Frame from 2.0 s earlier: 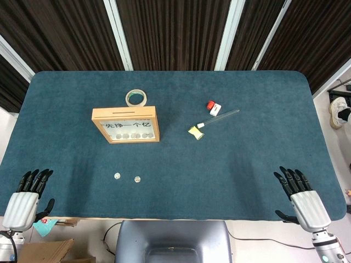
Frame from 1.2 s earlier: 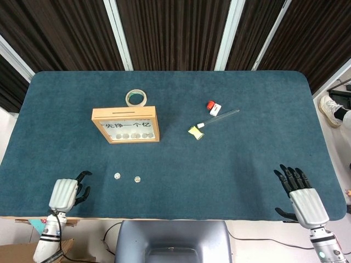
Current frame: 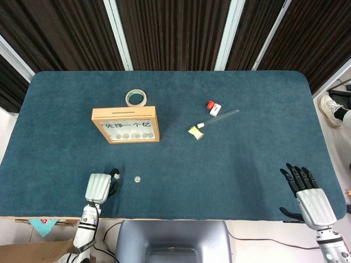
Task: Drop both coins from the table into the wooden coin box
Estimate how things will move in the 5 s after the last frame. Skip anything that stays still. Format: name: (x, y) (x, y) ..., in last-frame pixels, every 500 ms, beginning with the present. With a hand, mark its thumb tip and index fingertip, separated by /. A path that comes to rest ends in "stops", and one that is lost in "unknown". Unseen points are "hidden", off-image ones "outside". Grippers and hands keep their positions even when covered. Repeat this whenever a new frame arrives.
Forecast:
silver coin: (117, 176) (117, 176) (117, 175) (116, 176) (116, 178) (115, 177) (114, 175) (107, 161) (103, 125) (112, 105) (117, 109)
left robot hand: (117, 181)/(118, 173) (118, 180)/(120, 174) (118, 179)/(120, 174) (117, 178)/(118, 174) (116, 179)/(117, 175) (116, 179)/(117, 175) (115, 176)/(116, 173) (108, 163)/(108, 159) (104, 126)/(104, 123) (113, 107)/(114, 103) (119, 111)/(120, 107)
right robot hand: (280, 208)/(280, 169) (280, 208)/(281, 169) (281, 208)/(282, 169) (282, 208)/(283, 169) (282, 208)/(282, 169) (281, 208)/(282, 169) (281, 208)/(282, 169) (281, 208)/(282, 169) (282, 204)/(284, 165) (284, 199)/(288, 160) (286, 199)/(291, 159)

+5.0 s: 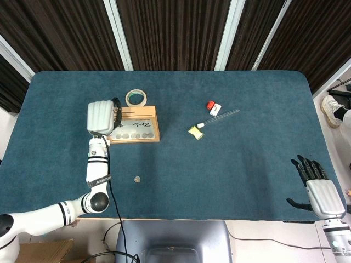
silver coin: (117, 109) (120, 110) (127, 127) (131, 136) stops
left robot hand: (119, 111)/(120, 107) (120, 112)/(121, 109) (124, 115)/(125, 105) (126, 143)/(130, 128) (133, 175)/(138, 163) (141, 186)/(145, 177) (140, 184)/(145, 177) (137, 183)/(141, 176) stops
right robot hand: (286, 199)/(291, 159) (287, 199)/(292, 159) (288, 199)/(293, 159) (286, 200)/(291, 160) (288, 198)/(294, 159) (290, 198)/(297, 158) (292, 197)/(301, 157) stops

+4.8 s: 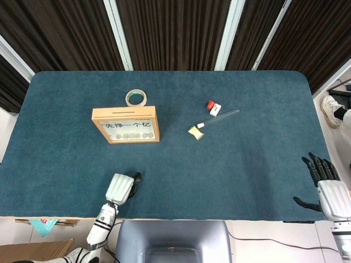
silver coin: (138, 180) (136, 180) (133, 180) (132, 179) (126, 171) (99, 138) (101, 117) (111, 104) (117, 106) (120, 110) (124, 126)
left robot hand: (137, 182)/(140, 178) (135, 182)/(138, 178) (133, 182)/(135, 177) (132, 180)/(134, 176) (127, 173)/(128, 169) (100, 139)/(100, 136) (102, 118)/(102, 115) (112, 106)/(112, 102) (118, 108)/(118, 105) (122, 111)/(122, 108) (124, 112)/(124, 104)

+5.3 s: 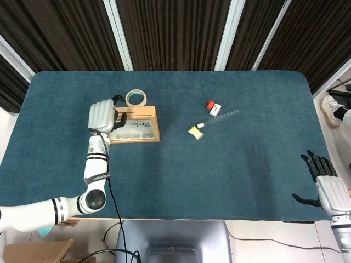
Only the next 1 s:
left robot hand: (125, 113)/(126, 101) (97, 163)/(101, 136) (51, 197)/(48, 168)
right robot hand: (292, 195)/(301, 155) (283, 200)/(286, 161) (278, 203)/(279, 165)

